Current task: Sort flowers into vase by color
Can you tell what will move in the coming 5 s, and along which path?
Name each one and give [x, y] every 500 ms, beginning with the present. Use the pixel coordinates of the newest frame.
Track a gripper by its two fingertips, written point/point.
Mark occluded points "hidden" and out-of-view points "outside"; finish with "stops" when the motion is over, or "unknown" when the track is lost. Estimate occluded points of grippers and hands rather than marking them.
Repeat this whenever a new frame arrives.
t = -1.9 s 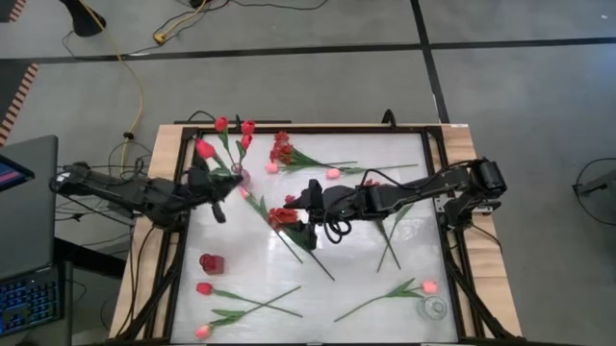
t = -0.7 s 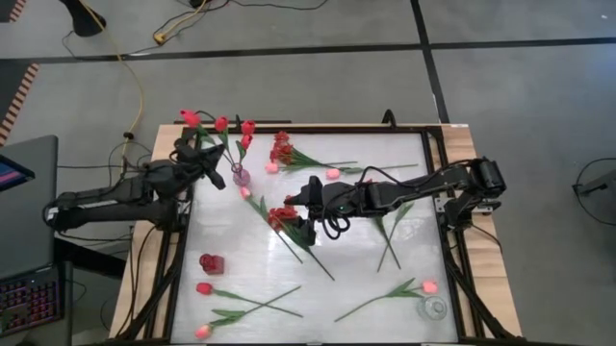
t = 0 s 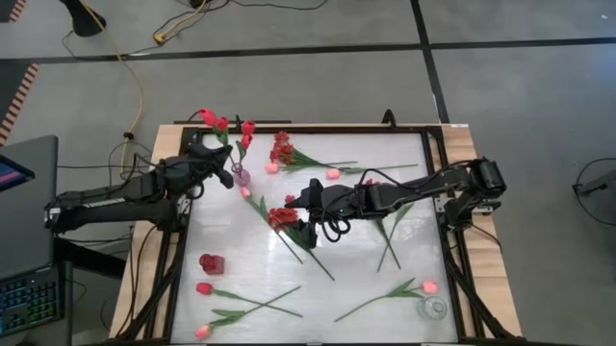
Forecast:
purple glass vase: [241, 176] [241, 176] [239, 176] [238, 177] [238, 177] [239, 177] [239, 177] [246, 177] [254, 177] [261, 178] [264, 180]
red tulip: [219, 137] [229, 141] [230, 143] [230, 145] [228, 146] [226, 147] [234, 148] [253, 158] [275, 171] [296, 184] [300, 186]
red tulip: [230, 150] [230, 150] [231, 150] [232, 151] [233, 151] [236, 151] [241, 153] [257, 165] [276, 179] [295, 192] [299, 195]
red tulip: [243, 151] [243, 151] [241, 155] [237, 159] [238, 159] [242, 161] [245, 165] [259, 176] [275, 188] [292, 199] [296, 202]
red tulip: [242, 158] [242, 158] [239, 160] [234, 163] [235, 164] [239, 167] [241, 170] [255, 181] [271, 194] [287, 207] [291, 209]
robot's left gripper: [232, 147]/[232, 147] [239, 151]/[239, 151] [237, 152]/[237, 152] [235, 154]/[235, 154] [233, 154]/[237, 156] [232, 155]/[240, 163] [231, 158]/[237, 167] [225, 159]/[231, 167] [225, 162]/[231, 171] [247, 176]/[249, 186] [269, 177]/[266, 187]
robot's right gripper: [281, 224]/[285, 207] [282, 227]/[285, 209] [282, 231]/[285, 213] [282, 231]/[285, 213] [282, 231]/[285, 213] [282, 231]/[285, 213] [282, 231]/[285, 213] [282, 230]/[285, 212] [282, 230]/[285, 212] [287, 237]/[290, 219] [299, 247]/[302, 228]

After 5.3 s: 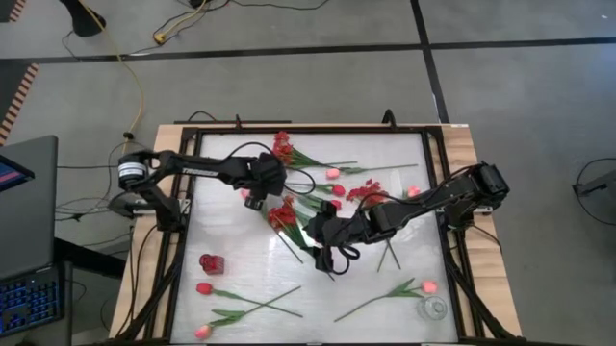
purple glass vase: [265, 181] [265, 181] [261, 175] [258, 169] [255, 163] [249, 159] [243, 154] [246, 158] [249, 162] [253, 166] [257, 169]
red tulip: [300, 186] [300, 186] [303, 178] [306, 169] [309, 161] [277, 133] [244, 106] [252, 113] [259, 121] [268, 129] [276, 135]
red tulip: [299, 195] [299, 195] [303, 185] [306, 175] [310, 164] [278, 136] [245, 107] [254, 115] [262, 123] [272, 132] [279, 137]
red tulip: [296, 202] [296, 202] [302, 191] [307, 179] [312, 168] [280, 139] [248, 110] [257, 118] [266, 127] [276, 136] [283, 141]
red tulip: [293, 209] [293, 209] [299, 195] [305, 182] [311, 169] [279, 142] [247, 114] [256, 123] [264, 132] [273, 140] [280, 144]
robot's left gripper: [270, 177]/[267, 187] [273, 179]/[269, 188] [271, 177]/[269, 184] [276, 178]/[275, 184] [277, 167]/[277, 173] [264, 152]/[265, 158] [241, 144]/[245, 149] [245, 149]/[249, 154] [252, 152]/[255, 157] [258, 157]/[261, 162] [264, 160]/[266, 165]
robot's right gripper: [300, 249]/[303, 230] [300, 246]/[302, 227] [299, 244]/[302, 225] [299, 244]/[302, 225] [299, 244]/[302, 225] [297, 237]/[301, 219] [294, 236]/[298, 217] [289, 231]/[294, 212] [281, 229]/[286, 211] [269, 201]/[277, 187] [267, 171]/[277, 161]

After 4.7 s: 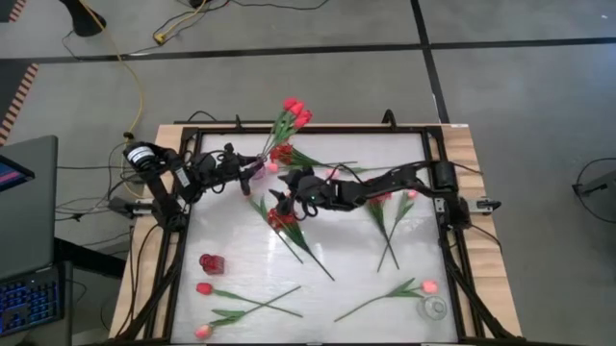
red tulip: [274, 134] [277, 136] [277, 136] [277, 136] [271, 137] [258, 140] stops
red tulip: [278, 136] [280, 137] [279, 137] [279, 137] [272, 138] [260, 141] [263, 140] [256, 139] stops
red tulip: [282, 139] [284, 141] [284, 141] [284, 141] [279, 142] [269, 146] [273, 146] [268, 143] stops
red tulip: [279, 143] [281, 145] [278, 143] [280, 143] [275, 148] [263, 156] [266, 155] stops
robot's left gripper: [262, 159]/[265, 164] [264, 161]/[266, 166] [264, 161]/[266, 166] [264, 161]/[266, 166] [265, 162]/[267, 167] [264, 163]/[266, 169] [264, 162]/[266, 167] [263, 162]/[266, 169] [260, 164]/[265, 176] [257, 164]/[262, 176] [250, 163]/[256, 174]
robot's right gripper: [269, 189]/[279, 176] [265, 171]/[274, 160] [261, 166]/[270, 156] [261, 165]/[271, 157] [256, 170]/[267, 162] [256, 170]/[266, 160] [258, 174]/[267, 163] [258, 176]/[267, 165] [258, 176]/[267, 165] [266, 181]/[275, 169] [278, 183]/[287, 170]

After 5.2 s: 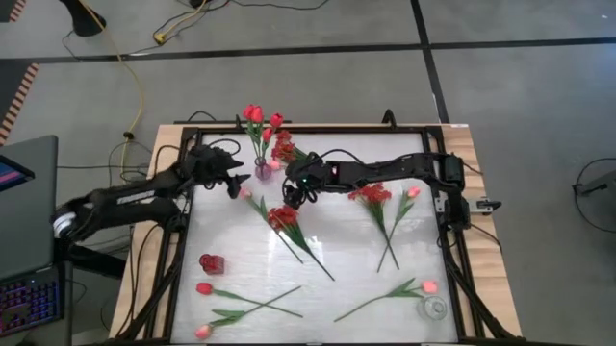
robot's left gripper: [244, 165]/[251, 175] [244, 178]/[251, 186] [248, 205]/[252, 216] [248, 209]/[251, 223] [249, 210]/[251, 225] [248, 207]/[252, 221] [251, 209]/[255, 224] stops
robot's right gripper: [283, 186]/[291, 172] [300, 195]/[308, 180] [298, 211]/[305, 195] [290, 252]/[295, 234] [286, 288]/[286, 267] [265, 282]/[265, 262] [246, 298]/[248, 279] [237, 303]/[240, 283] [239, 307]/[242, 287] [241, 310]/[245, 291] [245, 304]/[247, 293]

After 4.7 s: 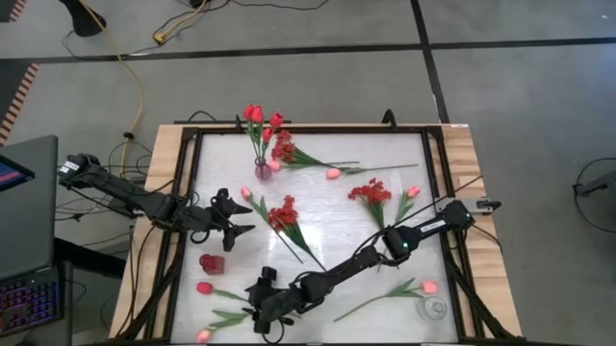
red tulip: [244, 299] [245, 293] [249, 286] [267, 266] [279, 255] [305, 241] [295, 218] [280, 214] [276, 207] stops
red square glass vase: [212, 264] [212, 264] [212, 264] [214, 256] [213, 249] stops
robot's left gripper: [253, 212]/[255, 226] [253, 212]/[255, 226] [253, 213]/[255, 228] [253, 213]/[255, 228] [254, 215]/[256, 229] [256, 208]/[256, 225] [257, 204]/[257, 220] [269, 208]/[269, 225] [277, 204]/[277, 221] [297, 208]/[296, 226] [301, 212]/[301, 226]
robot's right gripper: [242, 309]/[245, 291] [247, 298]/[248, 293] [249, 287]/[249, 285] [267, 264]/[268, 263] [281, 250]/[281, 250] [309, 233]/[309, 233] [301, 218]/[301, 217] [277, 221]/[277, 220] [278, 209]/[278, 208] stops

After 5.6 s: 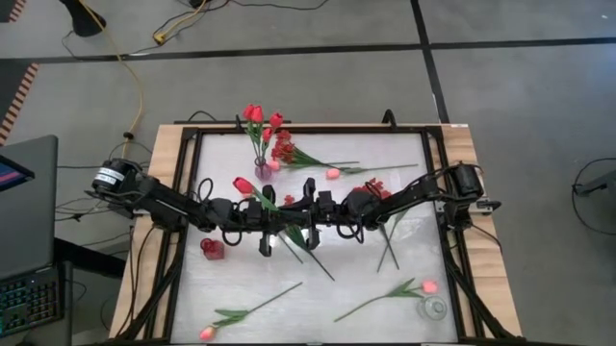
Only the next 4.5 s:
red tulip: [271, 208] [261, 199] [238, 167] [234, 149] [236, 144] [241, 142] [248, 143] [255, 144] [253, 137] [242, 143]
robot's left gripper: [301, 219]/[301, 219] [282, 205]/[282, 205] [255, 169]/[255, 169] [250, 156]/[250, 156] [247, 150]/[248, 150] [251, 149]/[251, 149] [259, 154]/[259, 154] [261, 156]/[261, 156] [259, 153]/[263, 157] [257, 154]/[262, 162]
robot's right gripper: [278, 211]/[278, 207] [281, 214]/[282, 196] [284, 218]/[285, 198] stops

